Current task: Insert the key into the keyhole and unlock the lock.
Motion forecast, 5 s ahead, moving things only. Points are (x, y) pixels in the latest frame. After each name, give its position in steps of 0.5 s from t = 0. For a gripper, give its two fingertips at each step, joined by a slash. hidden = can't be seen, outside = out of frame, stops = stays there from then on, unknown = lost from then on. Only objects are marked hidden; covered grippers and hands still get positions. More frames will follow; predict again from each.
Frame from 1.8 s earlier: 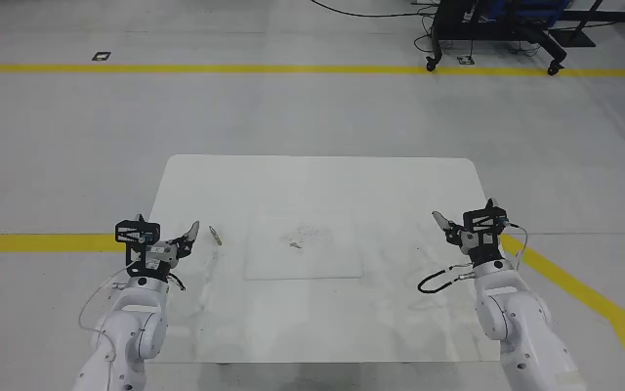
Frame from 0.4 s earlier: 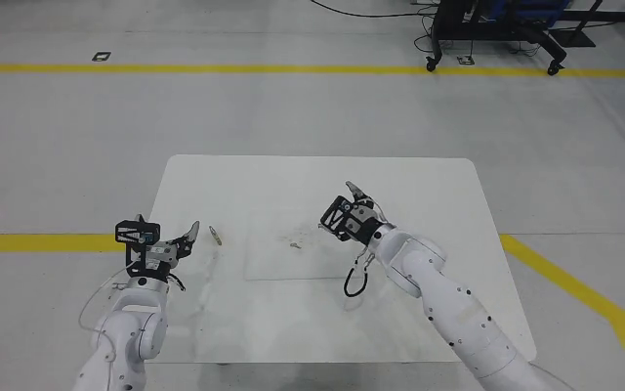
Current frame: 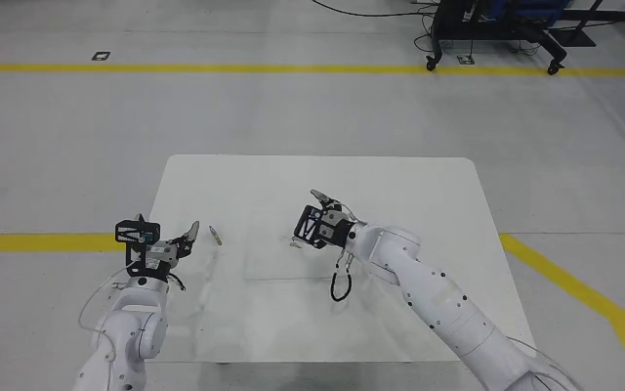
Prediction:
small metal key: (295, 245) (295, 245) (295, 245) hidden hidden (295, 245) (295, 245) (293, 244) (287, 240) (283, 243) (265, 239)
robot's right gripper: (293, 241)/(317, 190) (291, 270)/(295, 212) (295, 274)/(297, 224) (289, 264)/(290, 243) (288, 253)/(288, 252) (296, 253)/(297, 229) (292, 257)/(293, 238) (291, 247)/(291, 247) (287, 241)/(287, 240) (281, 239)/(281, 239) (265, 241)/(265, 240)

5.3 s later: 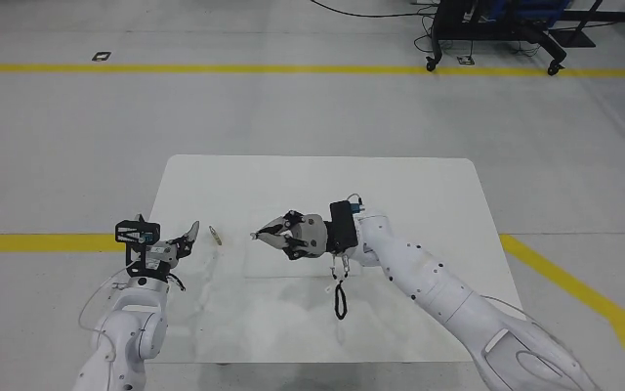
small metal key: (254, 237) (256, 232) (259, 228) (260, 226) (260, 226) (253, 217) (246, 212) stops
robot's left gripper: (141, 217)/(204, 224) (133, 214)/(199, 221) (197, 202)/(216, 214) (213, 218)/(170, 206) (213, 212)/(174, 202) (213, 212)/(174, 202) (219, 215)/(188, 206) (250, 223)/(230, 221) (250, 226)/(245, 227) stops
robot's right gripper: (256, 234)/(256, 233) (264, 222)/(264, 222) (264, 222)/(264, 222) (264, 222)/(264, 222) (264, 222)/(264, 222) (258, 200)/(258, 200) (249, 204)/(249, 204) stops

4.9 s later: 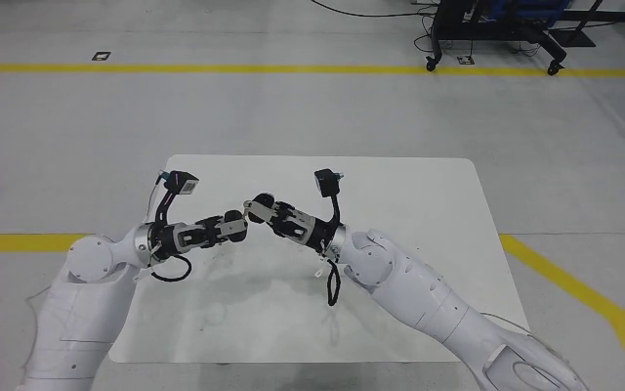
small metal key: (246, 212) (246, 212) (246, 212) (243, 207) (239, 202) (237, 201) (248, 213) (250, 245) (261, 259) (272, 273) (273, 271)
robot's left gripper: (247, 224)/(247, 224) (247, 220)/(237, 225) (244, 221)/(239, 227) (247, 218)/(243, 224) (248, 220)/(248, 220) (234, 211)/(234, 211) (246, 222)/(246, 222) (248, 254)/(248, 254) (269, 279)/(269, 280) stops
robot's right gripper: (249, 204)/(249, 204) (249, 204)/(249, 204) (249, 204)/(249, 204) (249, 204)/(249, 204) (249, 204)/(249, 204) (251, 215)/(255, 198) (253, 229)/(261, 207) (281, 270)/(286, 252) (274, 278)/(279, 266) (269, 276)/(273, 269) (274, 274)/(275, 272)

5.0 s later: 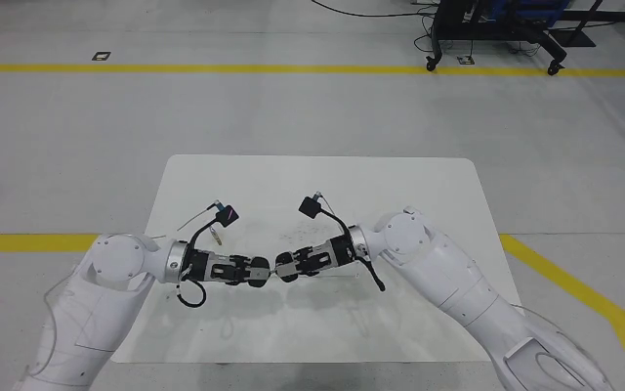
small metal key: (273, 271) (274, 274) (276, 269) (291, 255) (309, 240) (320, 231) stops
robot's left gripper: (272, 275)/(272, 276) (272, 277)/(272, 277) (266, 266)/(269, 274) (258, 262)/(262, 278) (243, 245)/(256, 264) (175, 242)/(235, 245) (195, 241)/(245, 237) (200, 231)/(234, 224) (209, 232)/(226, 228) stops
robot's right gripper: (274, 274)/(275, 272) (274, 276)/(274, 276) (276, 277)/(276, 277) (312, 239)/(312, 239) (320, 234)/(320, 234) stops

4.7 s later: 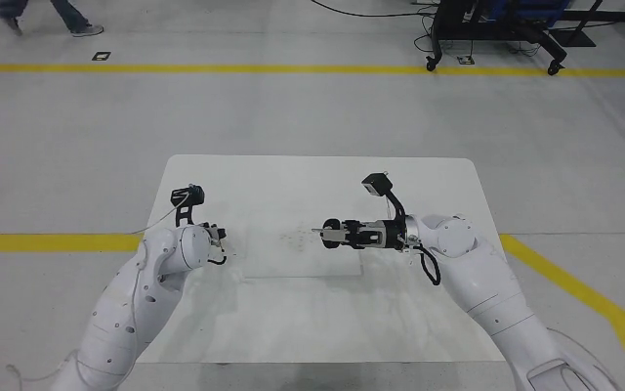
small metal key: (320, 231) (320, 231) (320, 231) (320, 231) (320, 231) (320, 231) (320, 231) (320, 231) (311, 228) (287, 221) (273, 202)
brass padlock: (216, 236) (216, 237) (215, 239) (215, 241) (216, 241) (216, 241) (221, 237) (233, 226) (240, 220) (242, 224) (251, 232)
robot's left gripper: (213, 233)/(221, 231) (216, 231)/(219, 231) (216, 230)/(218, 230) (216, 235)/(217, 235) (210, 236)/(223, 234) (216, 235)/(217, 235) (215, 239)/(216, 239) (227, 217)/(228, 217) (241, 227)/(242, 227) (242, 224)/(241, 224) (260, 235)/(260, 235)
robot's right gripper: (320, 234)/(320, 234) (320, 234)/(320, 234) (320, 234)/(320, 234) (320, 234)/(320, 234) (320, 234)/(320, 234) (320, 234)/(320, 234) (320, 234)/(320, 234) (320, 234)/(320, 234) (320, 234)/(320, 234) (277, 222)/(277, 222) (271, 211)/(271, 211)

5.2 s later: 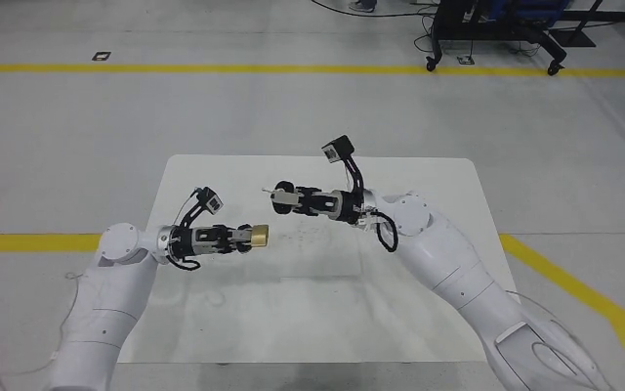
small metal key: (270, 192) (256, 205) (250, 223) (251, 225) (257, 228) (263, 232) (280, 218) hidden (266, 230) (267, 239) hidden
brass padlock: (256, 236) (261, 239) (237, 236) (243, 215) (247, 203) (251, 203) (252, 204) (248, 204) (248, 206) (250, 215) (252, 221)
robot's left gripper: (255, 235)/(255, 235) (260, 239)/(260, 239) (243, 225)/(243, 225) (245, 213)/(244, 212) (256, 191)/(256, 190) (255, 192)/(255, 191) (259, 195)/(259, 195) (249, 199)/(249, 198) (252, 199)/(252, 199) (255, 209)/(255, 208) (260, 215)/(260, 214)
robot's right gripper: (271, 196)/(271, 196) (256, 210)/(256, 210) (247, 231)/(247, 231) (248, 226)/(248, 226) (260, 233)/(260, 233) (262, 235)/(262, 235) (280, 222)/(281, 222) (291, 221)/(292, 220) (270, 228)/(270, 227) (269, 241)/(269, 240) (266, 237)/(266, 236)

